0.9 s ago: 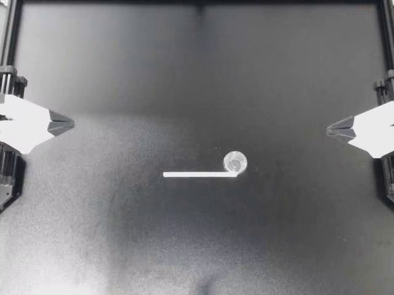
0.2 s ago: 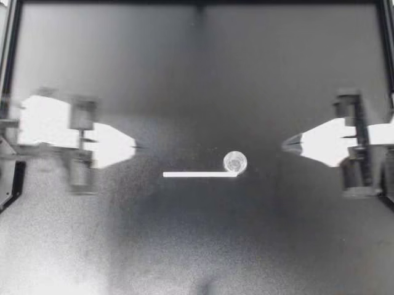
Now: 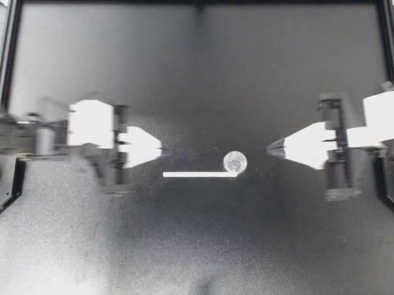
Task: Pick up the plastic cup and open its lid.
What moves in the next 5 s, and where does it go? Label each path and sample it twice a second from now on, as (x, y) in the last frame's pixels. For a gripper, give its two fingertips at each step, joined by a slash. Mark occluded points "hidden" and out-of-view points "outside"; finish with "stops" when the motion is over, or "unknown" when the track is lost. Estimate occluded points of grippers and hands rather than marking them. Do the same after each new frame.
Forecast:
clear plastic cup: (235, 163) (235, 163) (235, 163) (235, 163) (236, 163) (236, 164) (227, 164) (224, 163) (196, 145) (190, 140) (193, 139)
clear plastic lid: (235, 162) (235, 162) (235, 162) (235, 162) (237, 162) (243, 164) (234, 164) (230, 163) (200, 144) (193, 137) (195, 137)
robot's left gripper: (162, 154)/(162, 154) (192, 141)/(192, 178) (209, 149)/(209, 182) (219, 149)/(220, 181) (221, 147)/(223, 178) (224, 149)/(225, 180) (226, 154)/(227, 179) (221, 159)/(221, 176) (190, 144)/(190, 163) (184, 140)/(183, 159) (187, 140)/(185, 159)
robot's right gripper: (273, 149)/(273, 149) (252, 157)/(252, 157) (241, 161)/(241, 161) (242, 161)/(242, 161) (242, 161)/(242, 161) (248, 162)/(248, 162) (238, 162)/(238, 162) (241, 153)/(241, 153) (240, 149)/(239, 144) (220, 158)/(217, 135) (215, 151)/(213, 132)

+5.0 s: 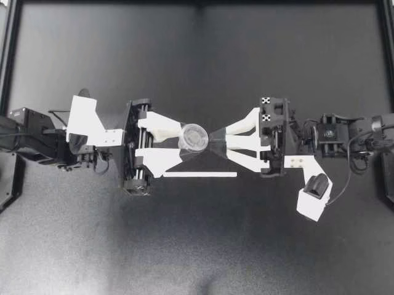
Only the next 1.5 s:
clear plastic lid: (195, 137) (196, 138) (203, 138) (230, 139)
robot's right gripper: (215, 151)/(213, 132) (210, 149)/(209, 130) (215, 145)/(215, 125) (229, 141)/(233, 115)

